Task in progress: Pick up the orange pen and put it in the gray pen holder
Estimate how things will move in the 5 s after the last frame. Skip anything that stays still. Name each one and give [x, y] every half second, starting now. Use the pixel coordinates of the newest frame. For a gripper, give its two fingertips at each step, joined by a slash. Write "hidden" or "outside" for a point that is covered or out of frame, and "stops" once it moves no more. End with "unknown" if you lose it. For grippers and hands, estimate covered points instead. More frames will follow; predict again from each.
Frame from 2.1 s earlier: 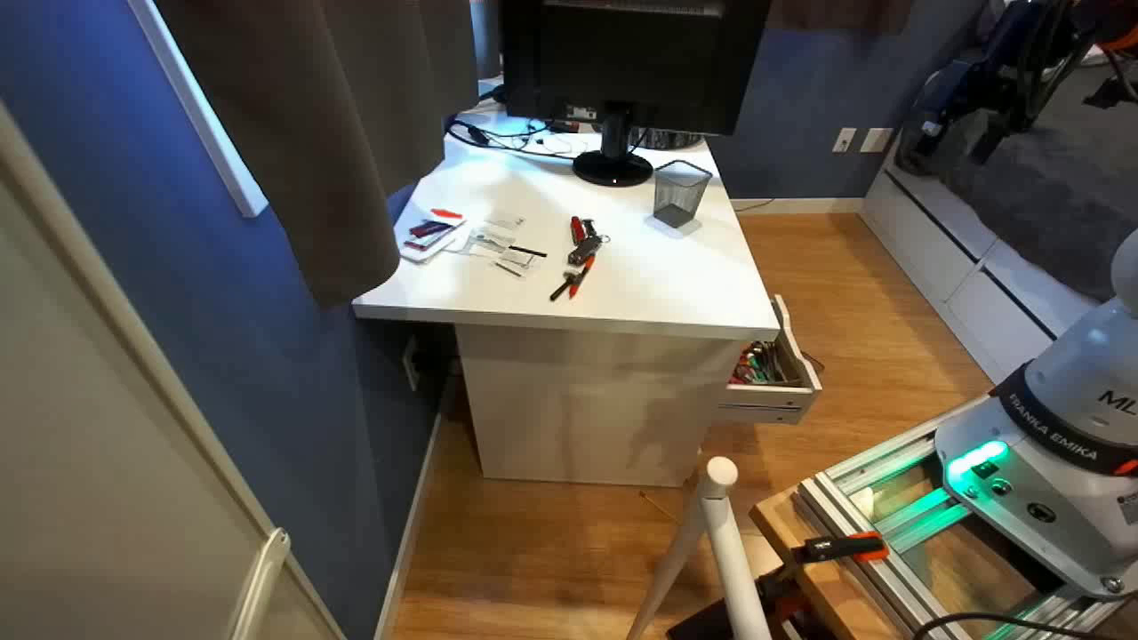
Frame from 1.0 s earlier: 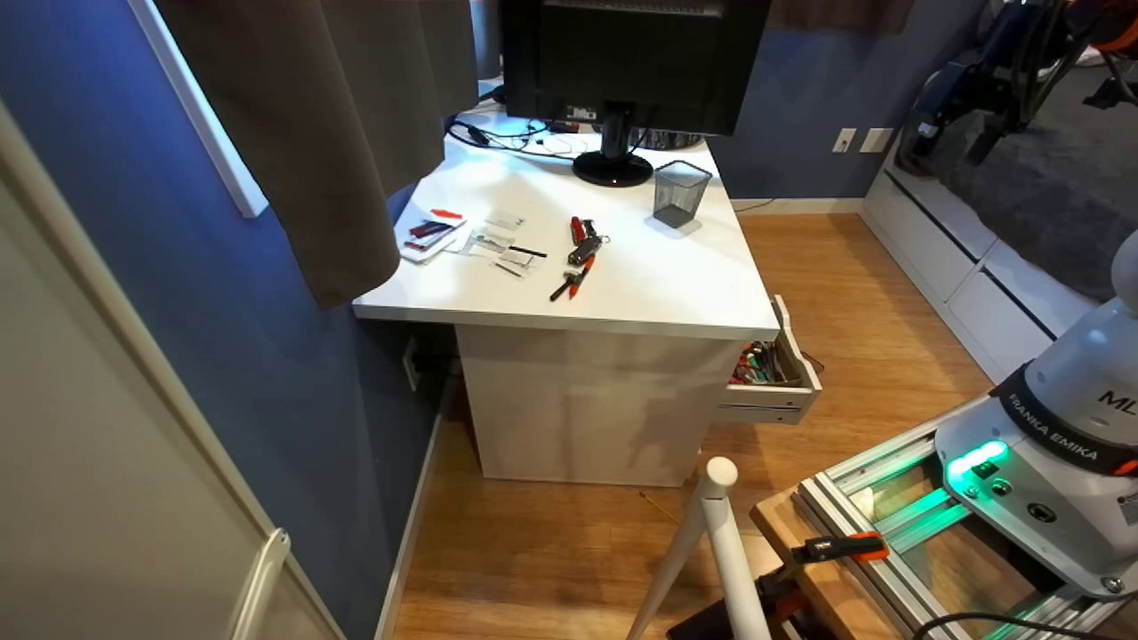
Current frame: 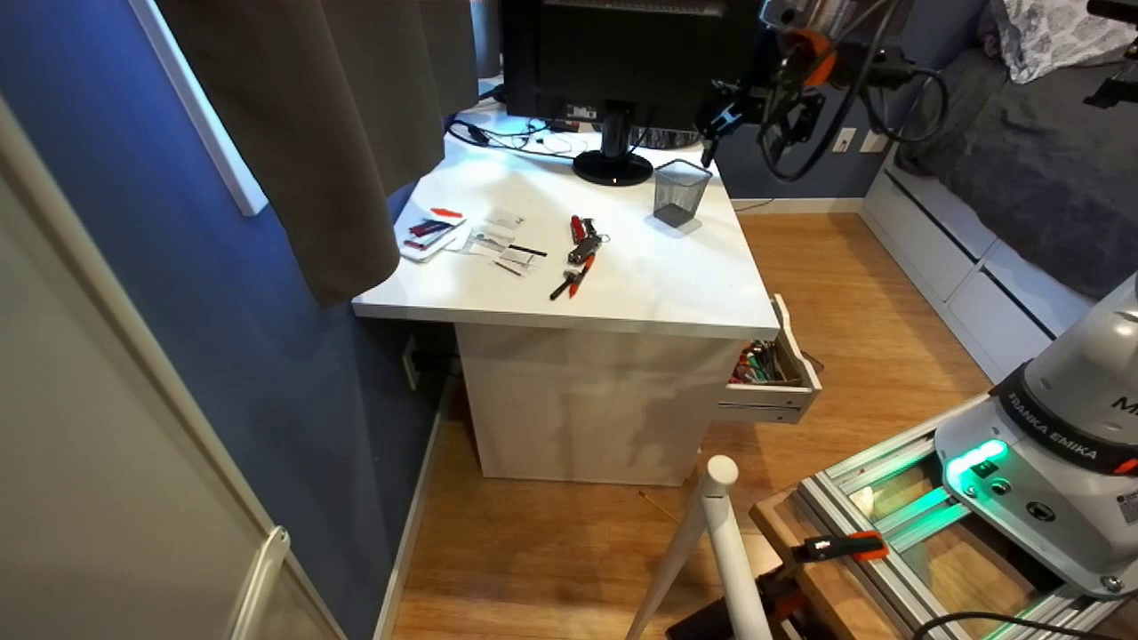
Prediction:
orange pen: [581, 276] [581, 276] [581, 276] [581, 276] [581, 276] [581, 276] [581, 276] [581, 276] [582, 276] [589, 270] [609, 227]
gripper: [768, 168]/[710, 164] [705, 177]/[650, 170] [695, 185]/[642, 179] [695, 184]/[642, 178] [679, 202]/[627, 197] [645, 241]/[598, 235] [620, 261]/[594, 257] [605, 264]/[585, 260] [598, 268]/[581, 265] [593, 265]/[587, 264] [615, 223]/[610, 222]

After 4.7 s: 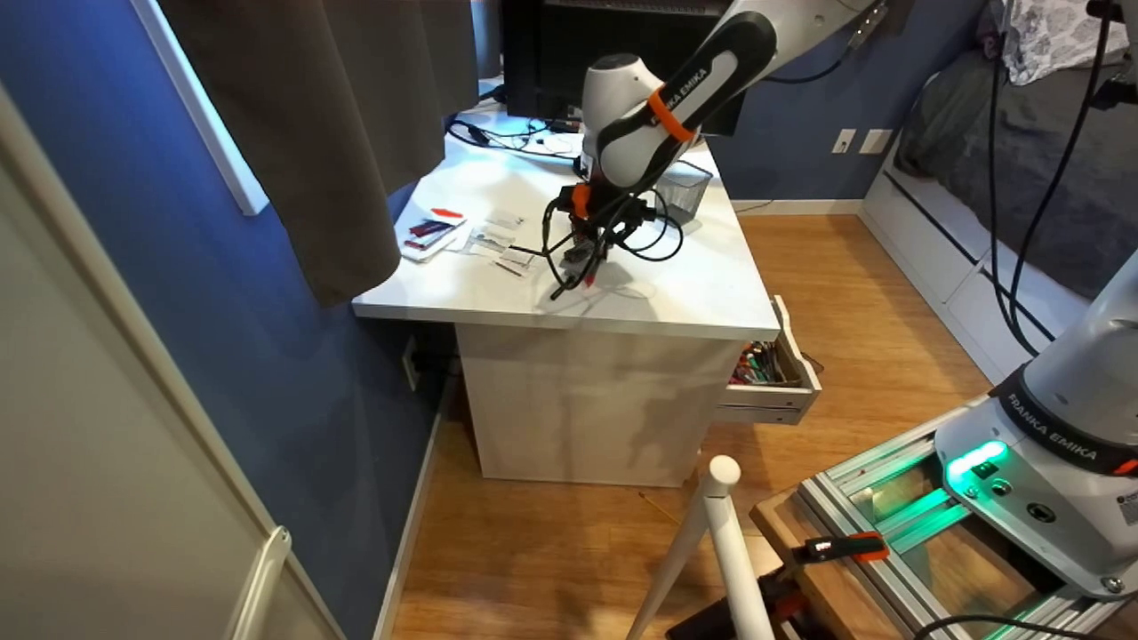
orange pen: [594, 265] [622, 193] [649, 173] [676, 157] [696, 147] [699, 148] [695, 154] [695, 160] [699, 165] [699, 172] [695, 179]
gripper: [603, 255]/[598, 254] [632, 181]/[626, 180] [700, 122]/[694, 121] [711, 116]/[705, 114] [727, 119]/[721, 117] [731, 126]/[727, 125] [730, 123]/[726, 120] [727, 133]/[724, 130] [720, 149]/[717, 146] [710, 164]/[707, 160] [704, 163]/[694, 149]

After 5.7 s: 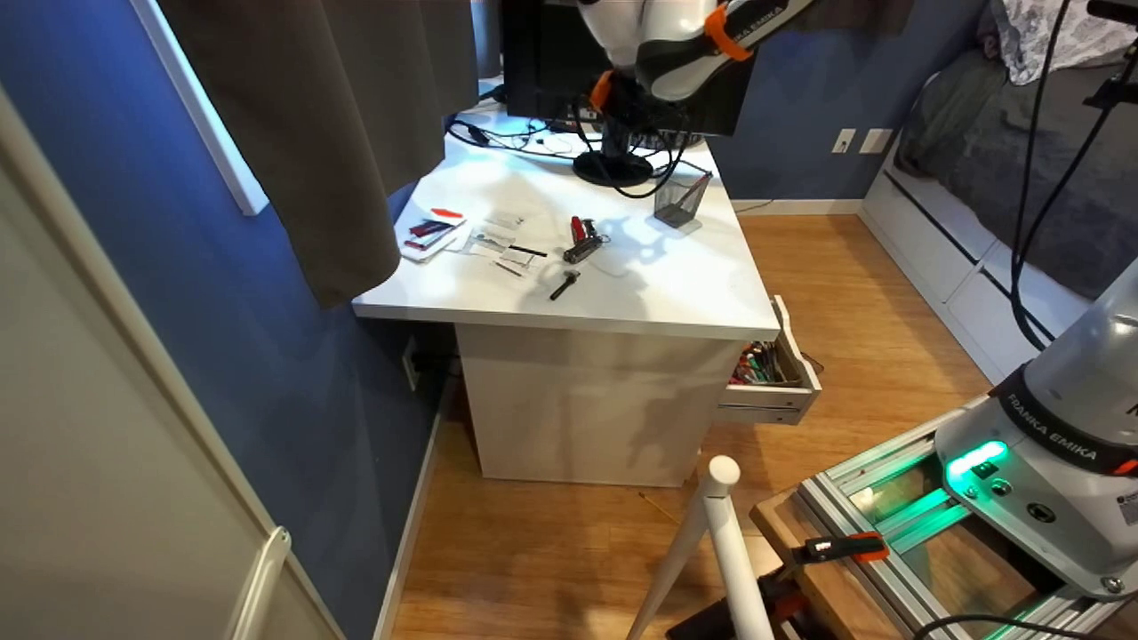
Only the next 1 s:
gripper: [686, 115]/[654, 94] [682, 108]/[643, 89] [682, 139]/[639, 122]

